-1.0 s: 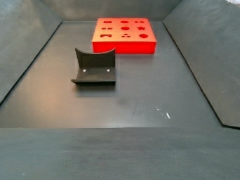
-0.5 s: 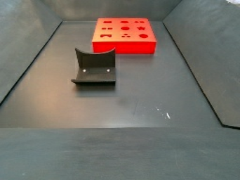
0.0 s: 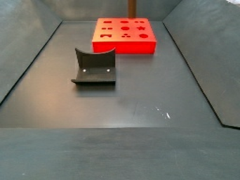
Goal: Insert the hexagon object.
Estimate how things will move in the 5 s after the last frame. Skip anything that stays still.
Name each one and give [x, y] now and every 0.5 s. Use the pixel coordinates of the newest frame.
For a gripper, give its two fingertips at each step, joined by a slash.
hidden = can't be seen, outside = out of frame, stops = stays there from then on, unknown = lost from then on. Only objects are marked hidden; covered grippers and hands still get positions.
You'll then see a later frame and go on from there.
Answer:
brown hexagonal peg: [132, 5] [141, 12] [146, 16] [144, 14] [145, 15] [147, 19] [146, 20] [146, 20] [147, 21] [146, 21] [143, 21]
robot gripper: outside [136, 5]/[147, 6] [142, 10]/[152, 12] [140, 6]/[150, 9] [141, 9]/[151, 12] [143, 14]/[153, 17] [143, 14]/[152, 17] [142, 15]/[151, 18] [143, 16]/[152, 19] [141, 16]/[151, 19] [139, 16]/[148, 19]

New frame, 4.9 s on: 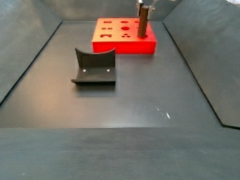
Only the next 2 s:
brown hexagonal peg: [143, 21] [144, 21] [145, 21] [146, 23] [144, 27]
robot gripper: [139, 16]/[148, 19] [140, 16]/[149, 19] [141, 16]/[151, 19] [142, 18]/[152, 21] [140, 22]/[150, 25]

